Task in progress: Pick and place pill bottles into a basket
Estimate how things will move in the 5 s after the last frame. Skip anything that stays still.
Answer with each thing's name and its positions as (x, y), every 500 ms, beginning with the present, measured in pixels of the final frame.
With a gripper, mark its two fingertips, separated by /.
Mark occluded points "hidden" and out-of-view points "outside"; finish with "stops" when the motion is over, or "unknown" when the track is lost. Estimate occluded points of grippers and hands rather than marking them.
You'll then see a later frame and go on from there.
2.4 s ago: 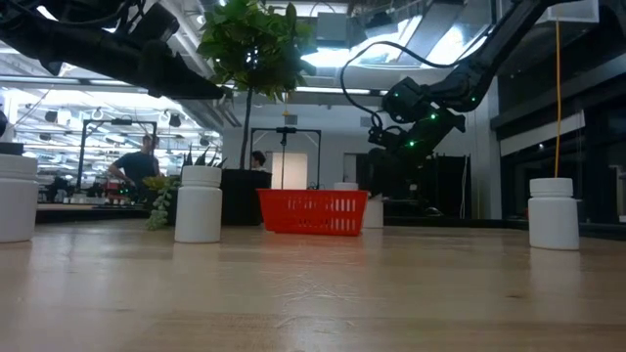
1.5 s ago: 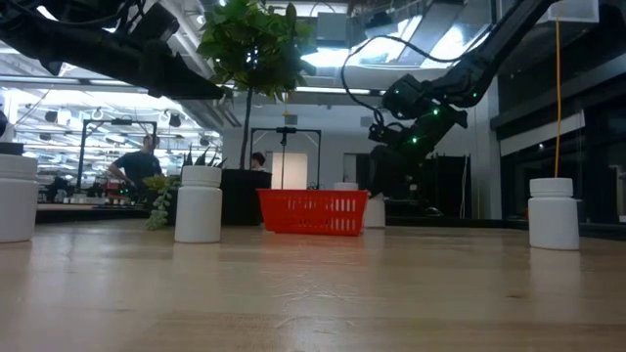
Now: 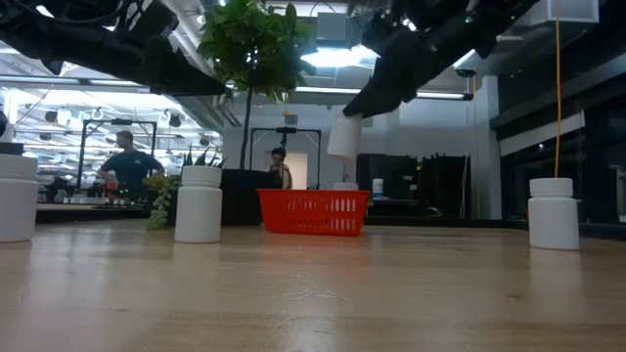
white pill bottle: (345, 135) (343, 164) (343, 191) (344, 206) stops
robot's left gripper: (222, 91)/(223, 89) (222, 91)/(223, 89) (222, 91)/(223, 89) (222, 91)/(223, 89) (222, 91)/(223, 89) (222, 92)/(222, 90) (220, 76)/(216, 71) (210, 86)/(206, 79) (217, 65)/(212, 56) (214, 58)/(206, 48) (187, 100)/(179, 90)
robot's right gripper: (343, 119)/(342, 123) (339, 147)/(339, 149) (337, 182)/(337, 183) (336, 192)/(337, 193) (339, 194)/(339, 195) (338, 139)/(337, 142) (351, 144)/(352, 144) (353, 148)/(354, 148) (364, 159)/(364, 160) (370, 141)/(370, 141) (382, 122)/(381, 123)

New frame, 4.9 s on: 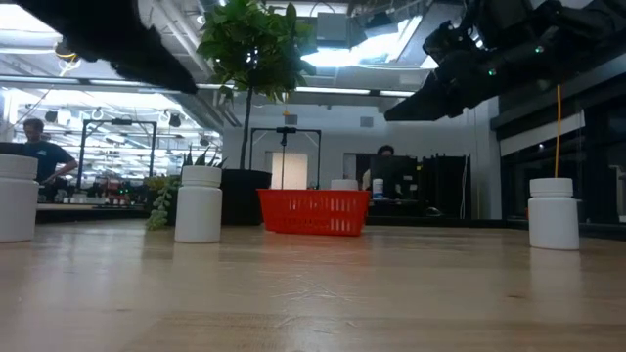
white pill bottle: (200, 204) (200, 204) (200, 204) (200, 204) (205, 204) (210, 204) (216, 205) (224, 205) (223, 205) (224, 205) (236, 155)
robot's left gripper: (195, 90)/(188, 81) (173, 132)/(162, 130) (181, 140)/(174, 139) (167, 167)/(161, 168) (187, 184)/(182, 184) (205, 177)/(198, 176) (214, 172)/(208, 169) (231, 177)/(224, 175) (229, 179)/(221, 176) (229, 178)/(221, 177) (229, 138)/(221, 132)

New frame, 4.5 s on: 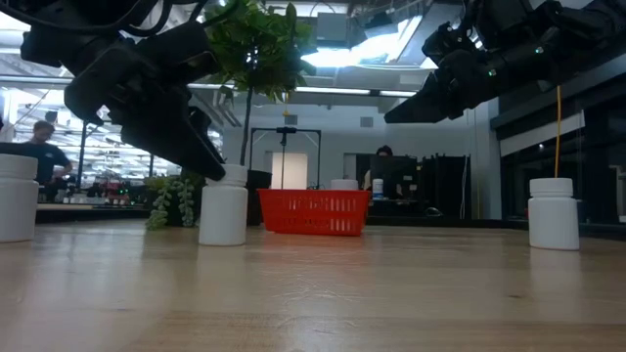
white pill bottle: (224, 205) (236, 155) (258, 129) (298, 143) (318, 176) (319, 186) (320, 203) stops
robot's left gripper: (229, 178)/(221, 177) (229, 138)/(221, 132) (258, 116)/(255, 110) (293, 124)/(291, 120) (314, 161)/(311, 159) (315, 169)/(313, 168) (316, 187)/(314, 186) (317, 187)/(316, 186) (318, 187)/(316, 186) (319, 187)/(317, 188) (324, 181)/(322, 182)
robot's right gripper: (382, 123)/(382, 124) (382, 122)/(381, 124) (382, 123)/(382, 124) (380, 123)/(380, 123) (384, 134)/(384, 135) stops

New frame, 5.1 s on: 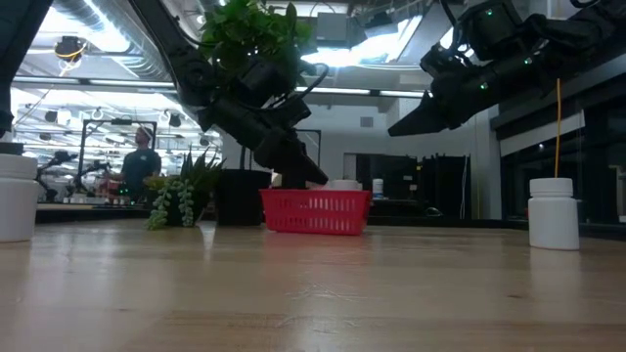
robot's left gripper: (325, 179)/(323, 180) (331, 147)/(329, 147) (290, 98)/(284, 97) (267, 99)/(267, 99) (243, 121)/(243, 121) (215, 134)/(215, 134) (210, 93)/(210, 93) (219, 77)/(218, 77) stops
robot's right gripper: (385, 136)/(385, 137) (386, 138)/(386, 139) (390, 139)/(389, 139) (435, 122)/(432, 124) (492, 124)/(491, 124) (507, 117)/(506, 118) (533, 120)/(530, 130) (576, 109)/(564, 132) (559, 123)/(554, 139) (549, 162)/(549, 167) (537, 161)/(545, 168)

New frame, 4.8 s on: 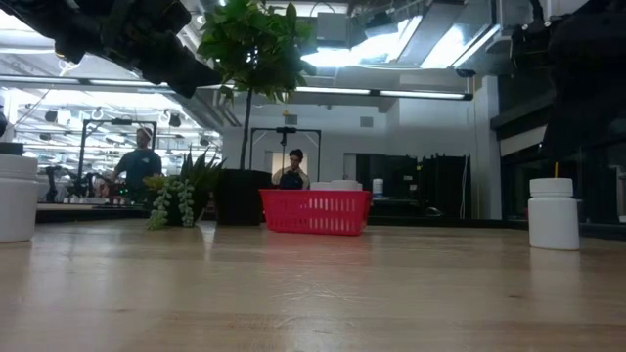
white pill bottle: (553, 214) (553, 214) (553, 214) (552, 214) (555, 214) (555, 214) (535, 199) (456, 152) (397, 124) (366, 119) (340, 125)
robot's left gripper: (218, 79)/(218, 79) (218, 81)/(218, 81) (218, 80)/(218, 80) (218, 80)/(218, 80) (216, 84)/(216, 84) (216, 84)/(216, 84) (216, 84)/(216, 84) (217, 85)/(217, 85) (221, 94)/(221, 94) stops
robot's right gripper: (541, 161)/(544, 167) (540, 181)/(551, 186) (536, 193)/(548, 196) (534, 193)/(545, 196) (538, 196)/(547, 198) (540, 202)/(547, 203) (529, 194)/(535, 194) (451, 137)/(451, 141) (391, 110)/(389, 117) (370, 95)/(369, 103) (339, 106)/(338, 113)

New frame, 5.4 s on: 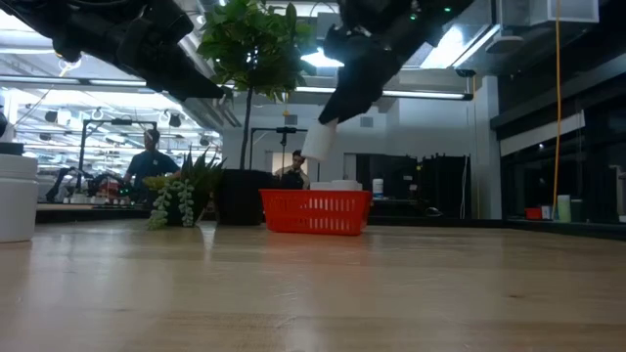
white pill bottle: (320, 138) (314, 158) (317, 173) (318, 179) (318, 185) (319, 192) (319, 199) stops
robot's right gripper: (320, 125)/(321, 129) (313, 146)/(313, 149) (316, 160)/(315, 163) (317, 170)/(316, 171) (318, 176)/(316, 177) (317, 180)/(315, 181) (316, 187)/(315, 188) stops

